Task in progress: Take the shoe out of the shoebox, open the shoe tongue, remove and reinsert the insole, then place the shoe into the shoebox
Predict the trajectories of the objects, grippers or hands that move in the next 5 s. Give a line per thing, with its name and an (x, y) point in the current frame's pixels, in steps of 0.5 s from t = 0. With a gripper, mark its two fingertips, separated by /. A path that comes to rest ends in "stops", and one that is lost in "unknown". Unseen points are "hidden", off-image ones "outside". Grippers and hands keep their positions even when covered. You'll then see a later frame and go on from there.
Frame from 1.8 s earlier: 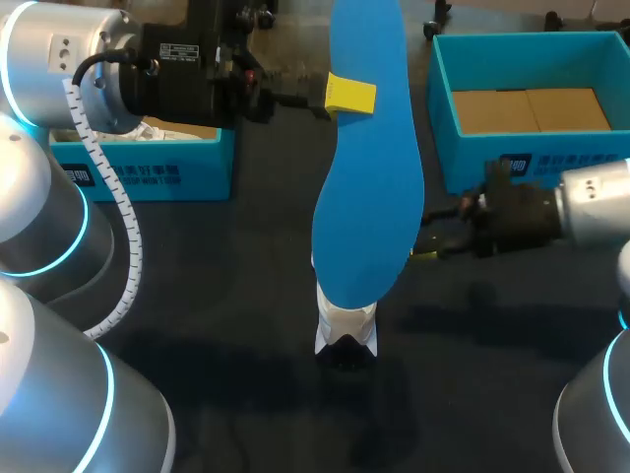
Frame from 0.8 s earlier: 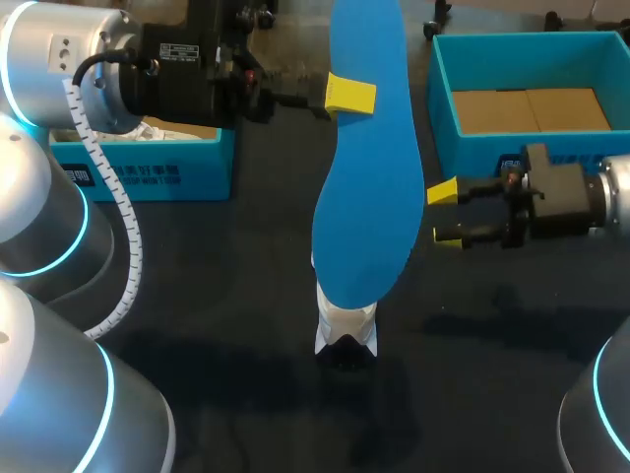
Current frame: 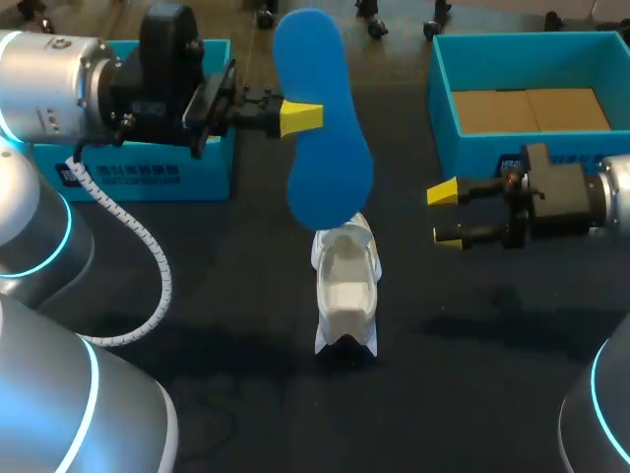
black and blue insole: (323, 122) (315, 123) (308, 147) (315, 179) (318, 177) (324, 205) (340, 222) (357, 235) (369, 238) stops
robot's left gripper: (323, 112)/(323, 114) (314, 121)/(314, 124) (304, 143)/(304, 147) (310, 188)/(310, 191) (313, 198)/(313, 199) (320, 224)/(319, 225) (338, 251)/(338, 252) (362, 252)/(361, 253) (375, 254)/(374, 255) (370, 254)/(370, 256) (356, 243)/(348, 263)
robot's right gripper: (428, 202)/(434, 235) (428, 201)/(434, 235) (428, 202)/(434, 235) (428, 202)/(434, 235) (429, 202)/(435, 235) (413, 193)/(421, 228) (385, 187)/(394, 222) (373, 202)/(378, 220) (371, 208)/(373, 217) (372, 214)/(372, 216) (373, 214)/(373, 216)

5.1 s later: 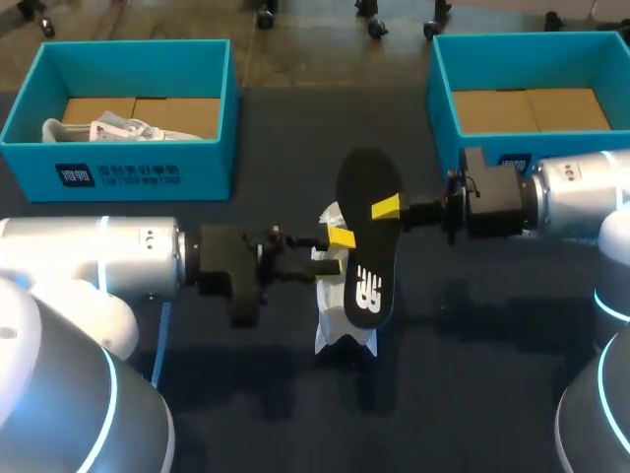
black and blue insole: (369, 236) (366, 238) (363, 240) (358, 245) (353, 250) (354, 247) (351, 249) (345, 247) (347, 242) (348, 237) (346, 235)
robot's left gripper: (353, 243)/(342, 266) (340, 225)/(321, 257) (339, 226)/(319, 257) (349, 216)/(312, 241) (361, 192)/(313, 220) (373, 194)/(317, 221) (379, 188)/(318, 214) (375, 188)/(311, 202) (375, 191)/(310, 197) (375, 194)/(310, 200) (369, 188)/(304, 195)
robot's right gripper: (372, 216)/(373, 217) (371, 219)/(371, 221) (367, 220)/(368, 222) (361, 225)/(361, 226) (356, 232)/(357, 234) (357, 227)/(358, 228) (353, 230)/(354, 232) (349, 229)/(349, 230) (348, 224)/(349, 226) (346, 218)/(347, 220) (346, 216)/(347, 218)

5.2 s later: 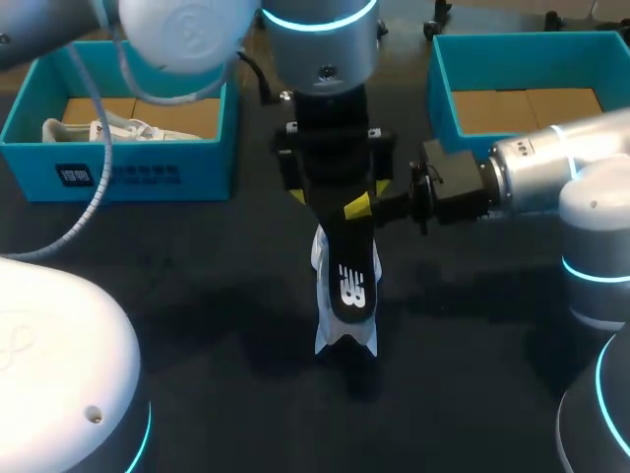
black and blue insole: (345, 235) (346, 236) (348, 236) (348, 239) (349, 240) (352, 246) (353, 247) (346, 248) (332, 249) stops
robot's left gripper: (373, 190)/(307, 198) (367, 184)/(302, 195) (338, 186)/(282, 205) (314, 183)/(271, 209) (293, 185)/(272, 218) (288, 183)/(275, 224) (302, 175)/(297, 221) (308, 185)/(306, 223) (324, 186)/(322, 224) (332, 193)/(330, 221) (332, 203)/(331, 218)
robot's right gripper: (345, 216)/(346, 218) (346, 217)/(346, 219) (348, 215)/(348, 217) (349, 219)/(350, 220) (350, 218)/(351, 219) (353, 226)/(353, 227) (356, 225)/(356, 226) (349, 226)/(349, 227) (334, 227)/(334, 228) stops

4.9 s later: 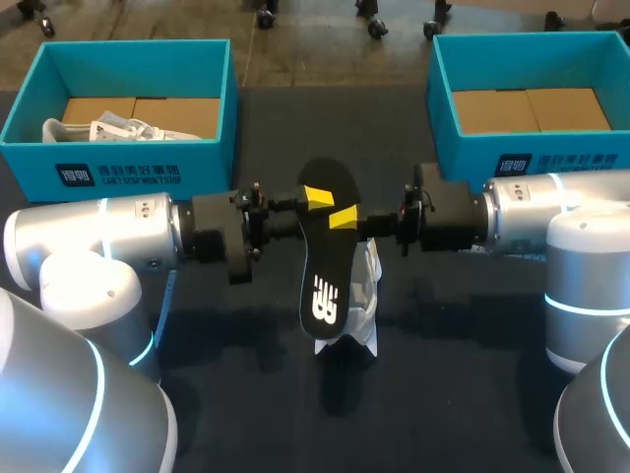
black and blue insole: (328, 246) (327, 248) (323, 254) (316, 262) (311, 266) (312, 268) (308, 254) (304, 239) (306, 241) stops
robot's left gripper: (332, 201)/(331, 218) (331, 208)/(331, 211) (328, 213)/(328, 216) (321, 223)/(321, 226) (315, 225)/(315, 229) (316, 226)/(315, 230) (311, 227)/(311, 231) (319, 224)/(318, 229) (324, 228)/(324, 233) stops
robot's right gripper: (329, 225)/(330, 227) (330, 226)/(330, 227) (333, 225)/(335, 244) (352, 226)/(363, 254) (374, 225)/(393, 248) (376, 229)/(396, 248) (388, 253)/(407, 242) (398, 265)/(411, 236) (385, 276)/(402, 236) (385, 274)/(401, 235) (395, 275)/(407, 227)

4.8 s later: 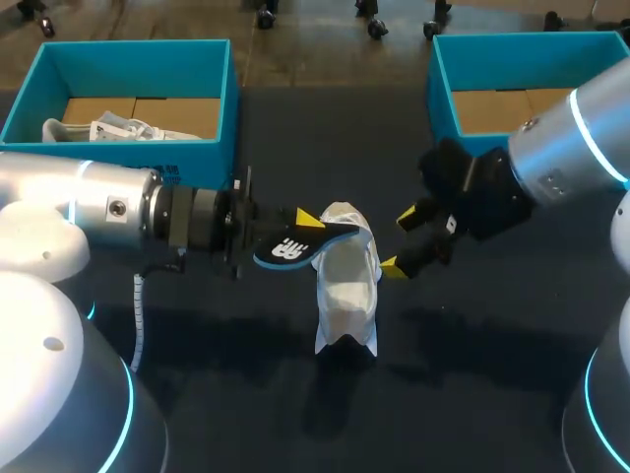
black and blue insole: (309, 242) (309, 242) (309, 242) (309, 242) (309, 242) (309, 242) (310, 255) (316, 275) (330, 293) (330, 286) (331, 277)
robot's left gripper: (324, 229)/(324, 233) (324, 229)/(324, 234) (324, 229)/(324, 234) (324, 229)/(324, 234) (324, 229)/(324, 234) (324, 229)/(324, 234) (326, 234)/(326, 238) (335, 267)/(335, 271) (350, 282)/(350, 286) (349, 277)/(349, 281) (345, 276)/(344, 280)
robot's right gripper: (386, 271)/(401, 230) (400, 289)/(402, 234) (393, 289)/(394, 235) (400, 304)/(396, 252) (394, 298)/(391, 247) stops

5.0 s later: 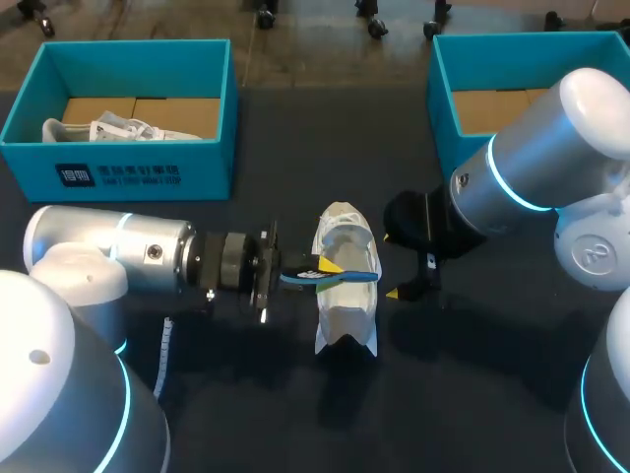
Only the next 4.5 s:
black and blue insole: (331, 277) (333, 290) (336, 291) (345, 294) (350, 296) stops
robot's left gripper: (345, 276)/(344, 280) (344, 288)/(343, 292) (345, 289)/(345, 293) (352, 288)/(351, 291) (358, 289)/(357, 292) (357, 289)/(357, 292) (354, 271)/(354, 295) (353, 271)/(353, 295) (346, 279)/(346, 299) (344, 297)/(344, 301)

